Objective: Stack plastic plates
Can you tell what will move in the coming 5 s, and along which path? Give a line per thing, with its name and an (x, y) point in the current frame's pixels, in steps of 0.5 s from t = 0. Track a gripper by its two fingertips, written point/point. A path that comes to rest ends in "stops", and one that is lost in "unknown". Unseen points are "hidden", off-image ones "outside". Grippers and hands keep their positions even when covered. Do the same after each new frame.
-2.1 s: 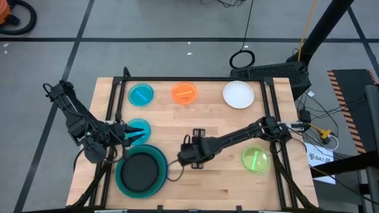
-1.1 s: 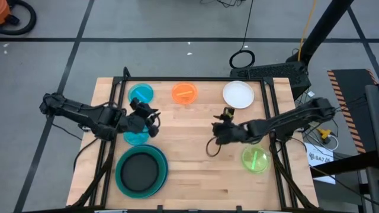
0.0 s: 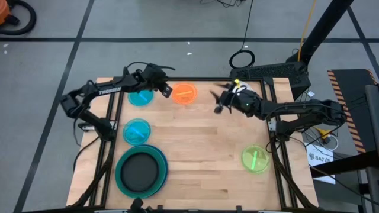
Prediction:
robot's left gripper: (166, 84)/(168, 85) (171, 84)/(174, 86) (173, 85)/(175, 86) (173, 87)/(176, 89) (170, 85)/(173, 86) (169, 84)/(174, 86) (169, 84)/(175, 87) (170, 85)/(176, 88) (173, 88)/(178, 91) stops
robot's right gripper: (211, 88)/(215, 81) (221, 74)/(226, 69) stops

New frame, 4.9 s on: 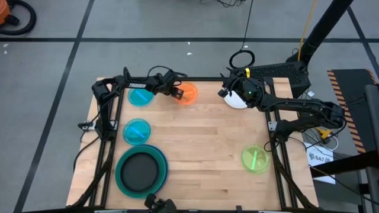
translucent orange plate: (185, 93) (185, 93) (185, 93) (185, 93) (185, 94) (184, 95) (184, 97) (184, 102) (185, 113) (185, 120) (184, 117)
robot's left gripper: (172, 90)/(176, 92) (173, 90)/(176, 91) (173, 90)/(175, 91) (173, 90)/(176, 91) (174, 90)/(175, 91) (174, 89)/(174, 89) (174, 86)/(175, 87) (175, 91)/(175, 91) (178, 103)/(178, 103) (178, 108)/(178, 109) (176, 103)/(177, 105)

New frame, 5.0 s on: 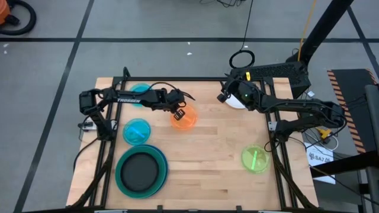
white plate: (239, 95) (239, 95) (239, 95) (239, 95) (239, 95) (232, 101) (202, 108) (179, 125) (158, 145) (145, 158) (143, 162)
robot's left gripper: (176, 103)/(177, 105) (179, 101)/(181, 104) (183, 105)/(184, 109) (181, 110)/(182, 115) (172, 106)/(174, 111) (156, 108)/(157, 113) (148, 119)/(148, 124) (143, 126)/(142, 131) (137, 138)/(135, 144) (130, 143)/(128, 149) (130, 143)/(128, 149)
robot's right gripper: (220, 79)/(225, 74) (228, 95)/(231, 93) (226, 102)/(229, 100) (226, 105)/(230, 103) (227, 105)/(227, 105) (223, 111)/(223, 111) (197, 122)/(197, 122) (166, 152)/(166, 152) (149, 173)/(149, 172) (146, 177)/(146, 177) (146, 181)/(146, 181)

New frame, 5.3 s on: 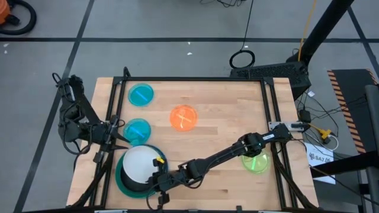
white plate: (143, 164) (146, 165) (145, 168) (141, 171) stops
robot's left gripper: (130, 143)/(128, 149) (130, 143)/(128, 149) (130, 143)/(128, 149) (130, 143)/(128, 149) (132, 145)/(130, 151) (138, 137)/(138, 142) (142, 131)/(142, 137) (142, 131)/(142, 137) (146, 119)/(148, 124) (163, 113)/(165, 117) (172, 107)/(175, 110)
robot's right gripper: (146, 183)/(146, 183) (147, 183)/(147, 183) (147, 185)/(147, 181) (145, 185)/(145, 180) (161, 177)/(161, 172) (181, 160)/(180, 156) (186, 148)/(184, 144) (192, 144)/(191, 142) (204, 134)/(204, 133) (216, 116)/(216, 115) (231, 111)/(231, 111)

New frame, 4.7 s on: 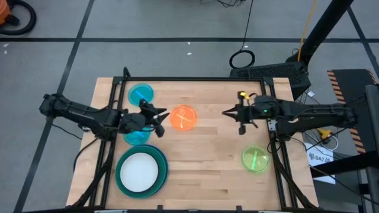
robot's left gripper: (167, 109)/(170, 113) (175, 107)/(177, 110) (177, 106)/(179, 108) stops
robot's right gripper: (222, 113)/(222, 112) (236, 111)/(237, 110) stops

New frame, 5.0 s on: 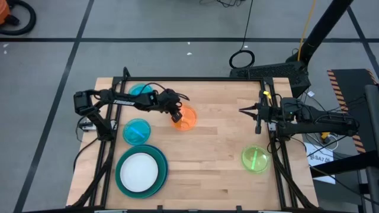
robot's left gripper: (179, 107)/(181, 110) (181, 115)/(182, 118) (170, 109)/(174, 118) (155, 114)/(160, 123) (146, 113)/(146, 123) (141, 116)/(140, 126) (142, 116)/(141, 125) (144, 118)/(143, 123) stops

